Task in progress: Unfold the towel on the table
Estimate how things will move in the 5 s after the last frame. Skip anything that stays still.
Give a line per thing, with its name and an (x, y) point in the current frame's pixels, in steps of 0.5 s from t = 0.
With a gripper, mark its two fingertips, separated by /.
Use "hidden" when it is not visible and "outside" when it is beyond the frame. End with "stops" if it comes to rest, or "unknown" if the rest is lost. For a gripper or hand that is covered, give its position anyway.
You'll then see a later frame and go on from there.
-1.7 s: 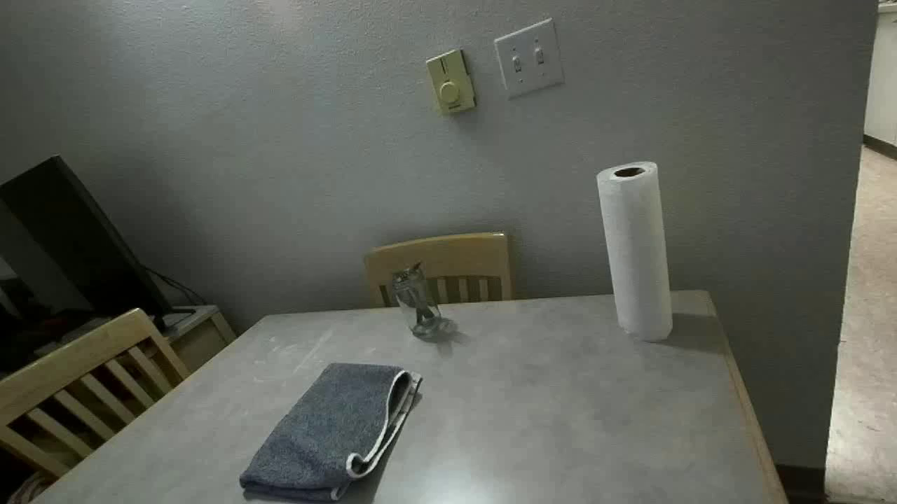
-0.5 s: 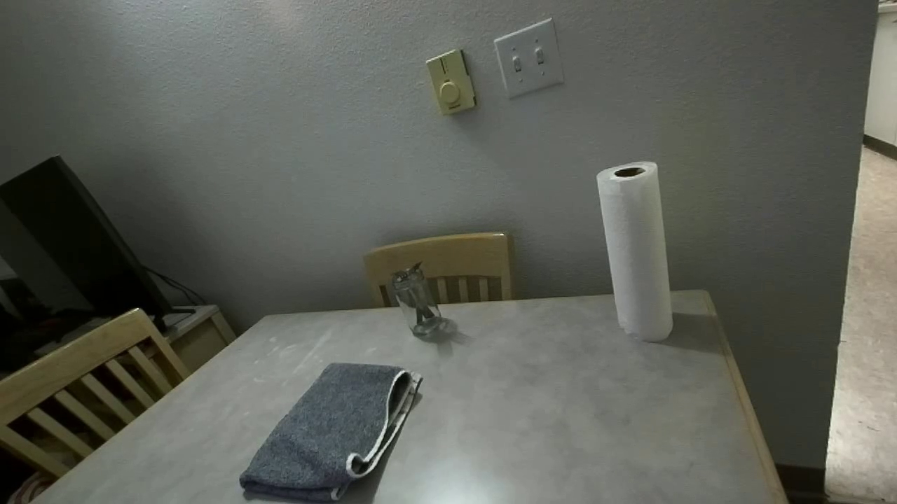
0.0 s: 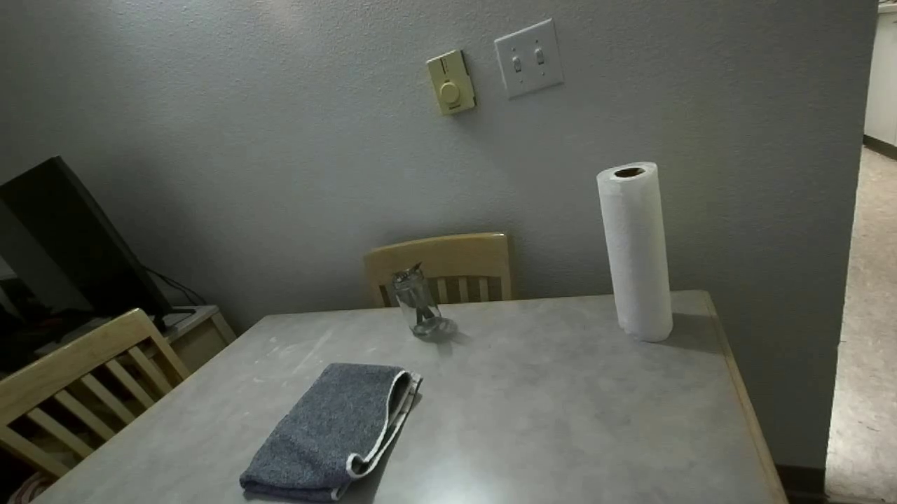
black robot gripper: outside outside outside outside outside outside (63, 503)/(242, 472) (167, 502)/(297, 457) (193, 473)/(308, 439) (232, 455)/(329, 435) (258, 465)/(339, 455)

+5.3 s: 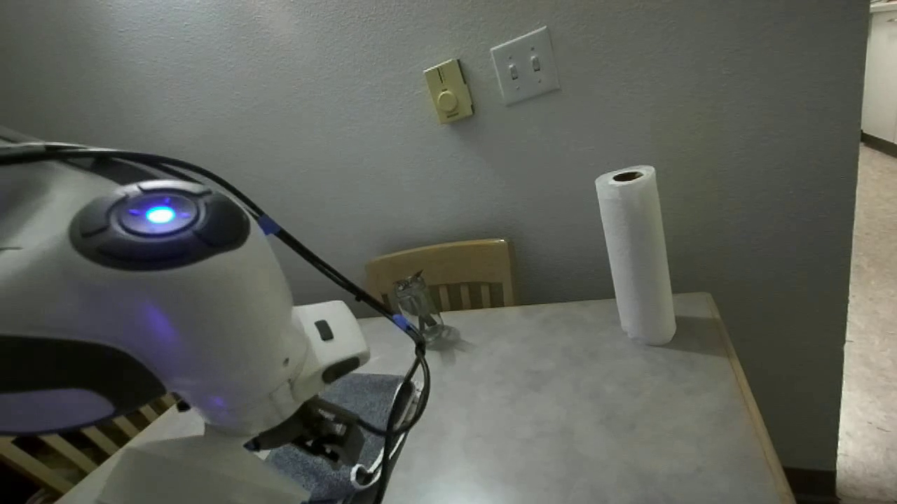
black robot gripper: (269, 473)/(342, 469) (288, 486)/(359, 491) (308, 478)/(378, 484) (327, 465)/(394, 470) (327, 464)/(392, 469) (329, 460)/(388, 462) (336, 454)/(395, 457) (343, 448)/(402, 452) (347, 444)/(406, 450) (347, 438)/(402, 451) (359, 434)/(393, 443)

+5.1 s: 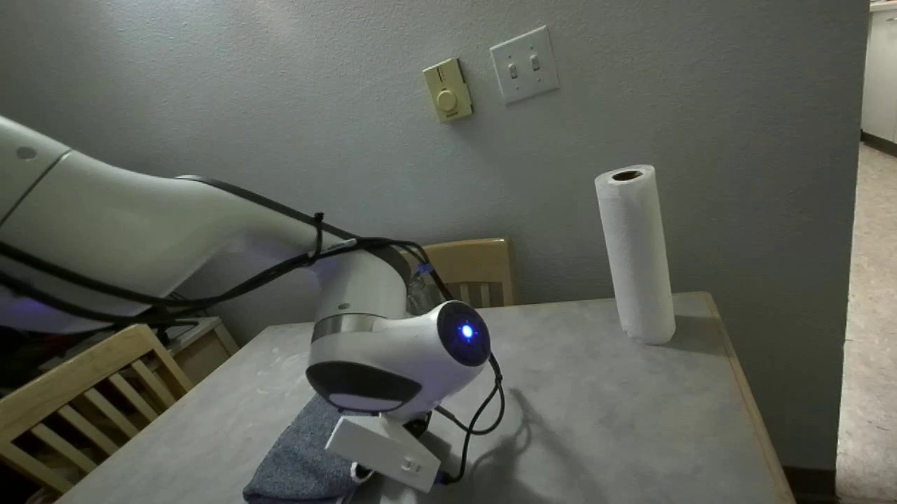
blue-gray striped towel: (332, 430) (329, 431) (326, 432) (324, 433) (325, 433) (321, 421) (300, 419) (291, 421) (288, 425) stops
black robot gripper: (363, 433)/(391, 441) (364, 426)/(384, 433) (365, 420)/(378, 424) (362, 410)/(369, 412) (342, 389)/(349, 388) (305, 360)/(312, 358) (261, 363)/(268, 360) (237, 368)/(244, 366) (226, 369)/(246, 369) (216, 369)/(249, 371) (220, 370)/(262, 370)

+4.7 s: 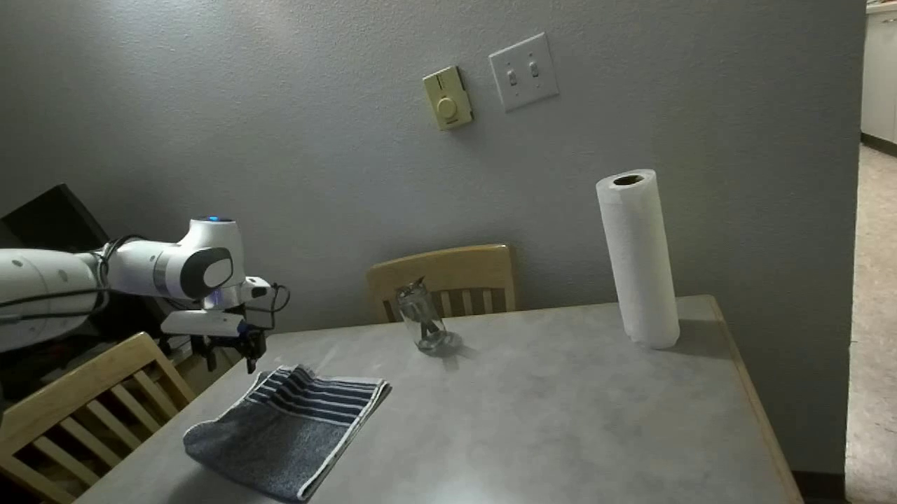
blue-gray striped towel: (285, 430) (285, 430) (285, 430) (285, 430) (287, 430) (287, 430) (287, 430) (296, 430) (309, 431) (318, 432) (324, 433)
black robot gripper: (212, 370)/(251, 372) (229, 371)/(272, 369) (259, 392)/(296, 384) (280, 399)/(297, 395) (313, 406)/(321, 404) (325, 407)/(332, 406) (326, 406)/(333, 405) (337, 404)/(344, 402) (349, 404)/(356, 402) (353, 395)/(360, 392) (339, 378)/(349, 374)

